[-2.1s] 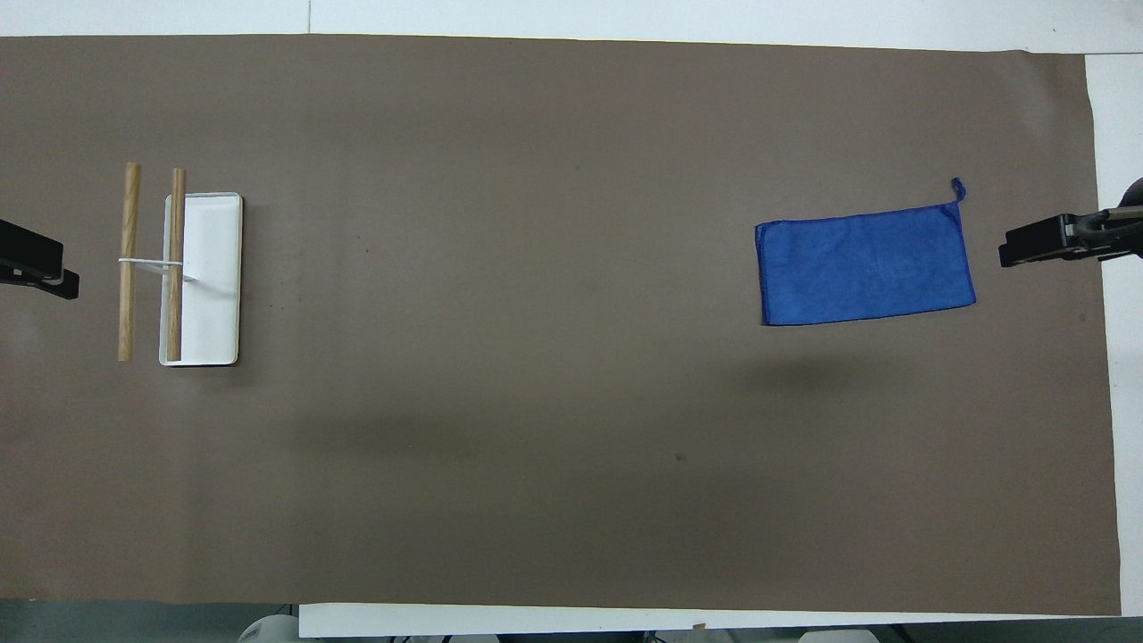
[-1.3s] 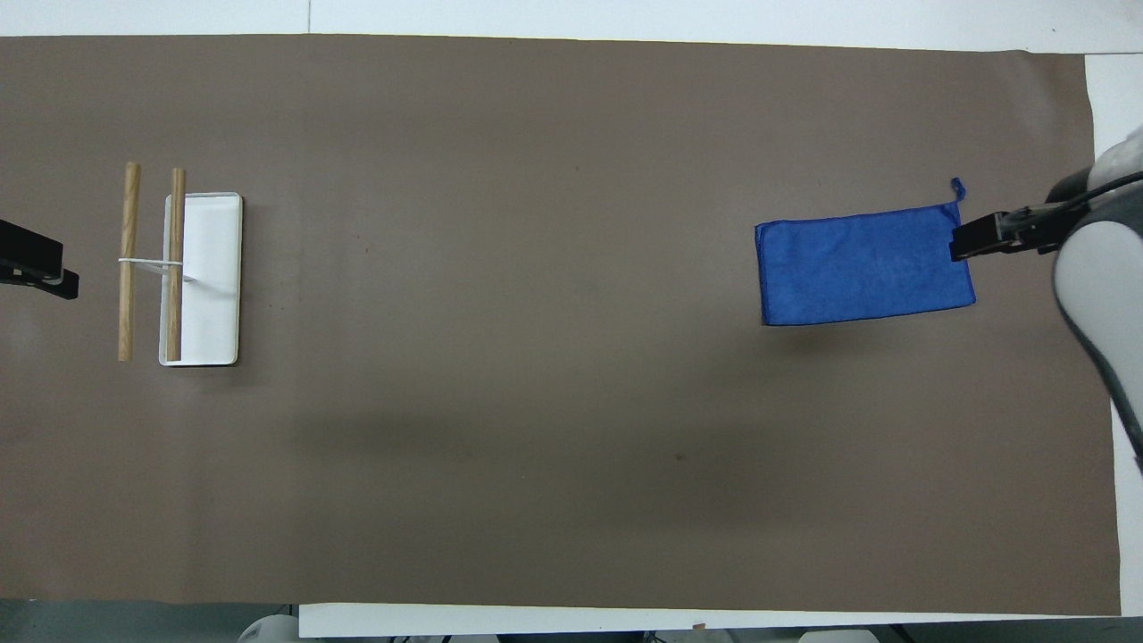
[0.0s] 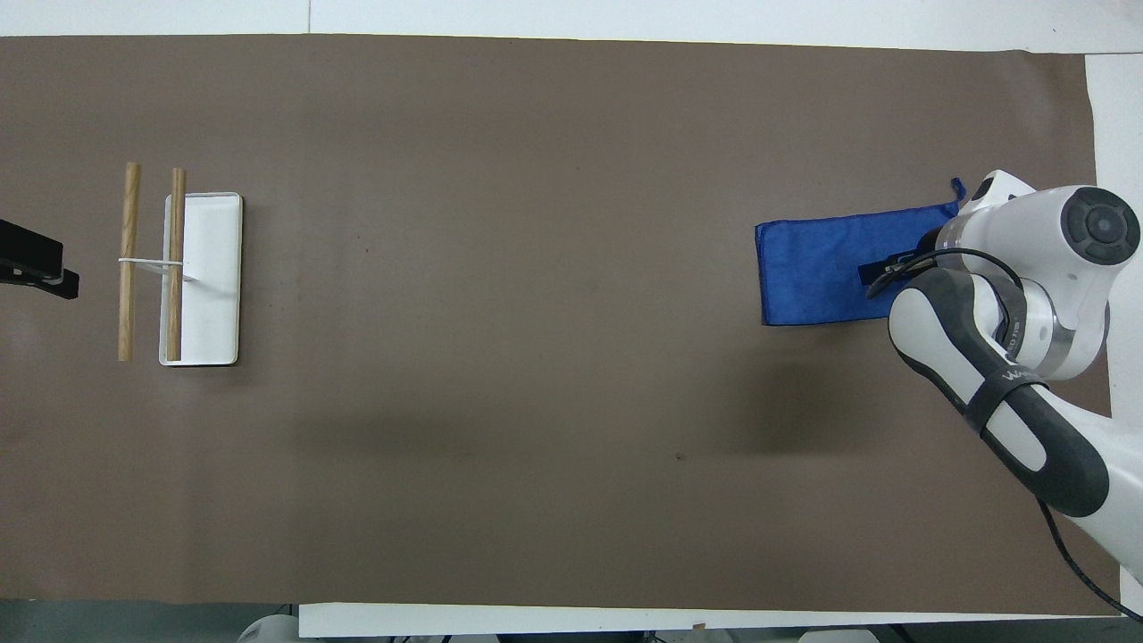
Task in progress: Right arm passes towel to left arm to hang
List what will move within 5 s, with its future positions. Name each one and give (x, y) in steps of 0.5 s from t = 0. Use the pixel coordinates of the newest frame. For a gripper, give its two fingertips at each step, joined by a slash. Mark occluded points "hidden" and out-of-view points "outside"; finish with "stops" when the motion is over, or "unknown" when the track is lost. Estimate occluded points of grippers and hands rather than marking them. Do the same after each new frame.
blue towel: (866, 266) (866, 266) (859, 272) (796, 283) (627, 310) (437, 302) (360, 294) stops
robot's left gripper: (71, 291)/outside (71, 291)/outside (71, 291)/outside (71, 291)/outside (64, 298)/outside (123, 279)/(46, 338) (188, 235)/(170, 321) (249, 228)/(259, 313) (304, 247)/(314, 327) (307, 244)/(321, 300) (319, 270)/(323, 283)
robot's right gripper: (920, 260)/(863, 274) (909, 264)/(866, 275) (886, 268)/(884, 269) (838, 279)/(835, 279) (636, 286)/(633, 284) (467, 275)/(466, 272) (389, 268)/(387, 264) stops

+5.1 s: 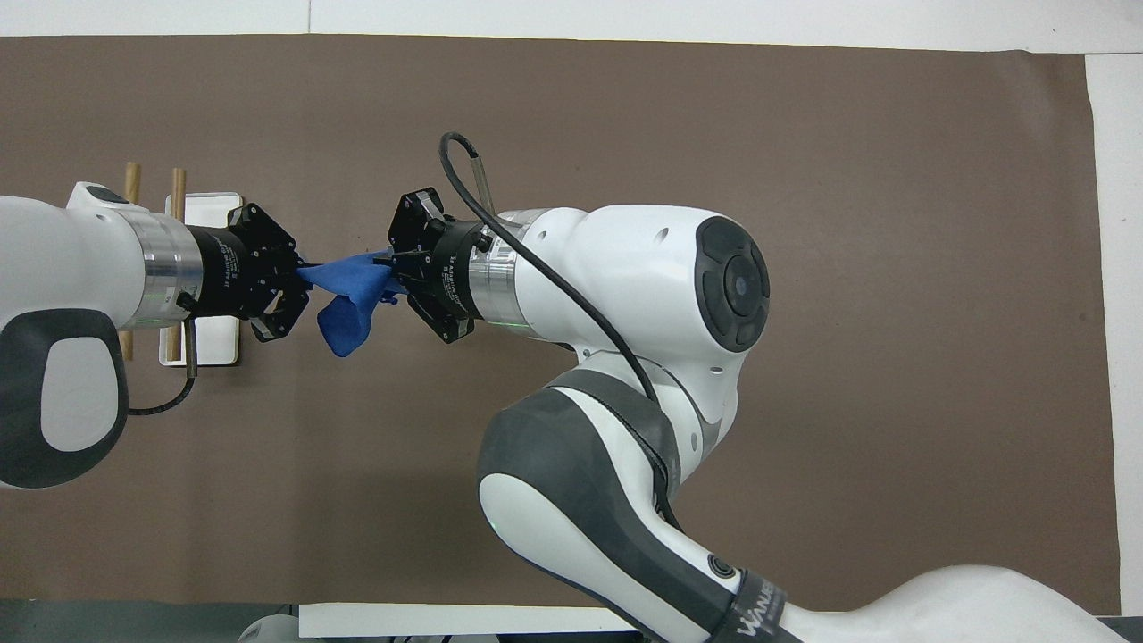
blue towel: (354, 295) (356, 300) (363, 313) (277, 278) (204, 269) (188, 252) (153, 226) (138, 225) (148, 242) (160, 256) (169, 261)
robot's left gripper: (321, 275)/(321, 277) (321, 275)/(321, 277) (316, 268)/(317, 270) (206, 247)/(207, 248) (148, 231)/(148, 232) (111, 216)/(111, 217) (65, 169)/(64, 170) (33, 181)/(32, 182) (53, 232)/(52, 233) (33, 244)/(26, 257) (4, 234)/outside
robot's right gripper: (384, 266)/(383, 262) (385, 272)/(381, 261) (420, 316)/(380, 244) (645, 283)/(575, 257) (917, 246)/(835, 238) (1088, 249)/(999, 241) (1122, 232)/(1029, 234) (1133, 242)/(1040, 244) stops

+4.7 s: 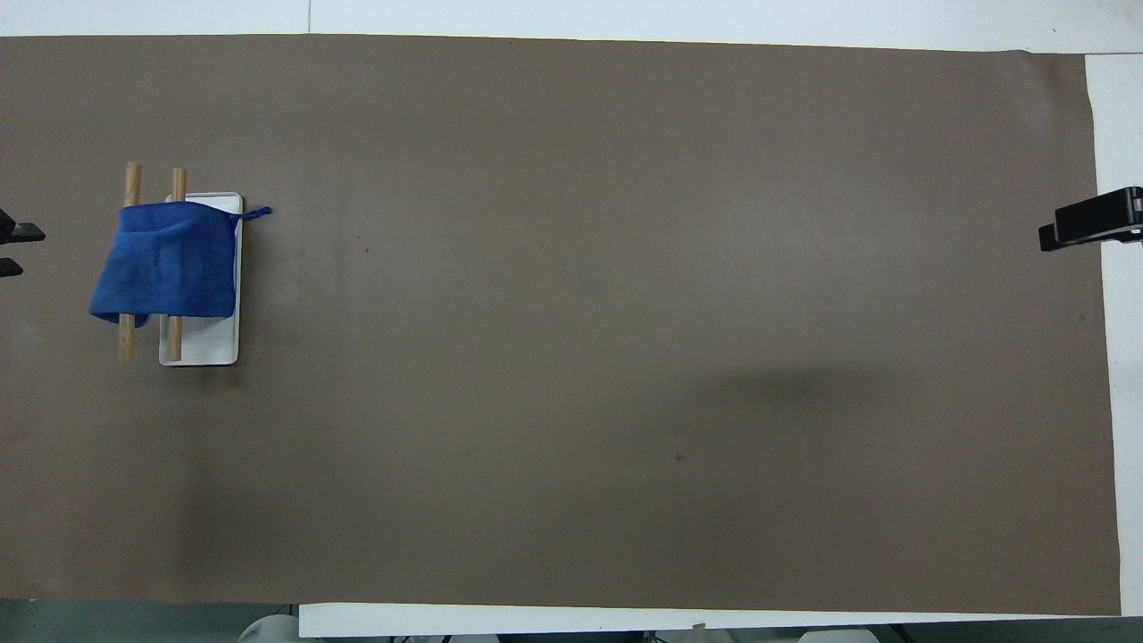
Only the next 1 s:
robot's left gripper: (34, 240)/(14, 270) outside (91, 256)/outside

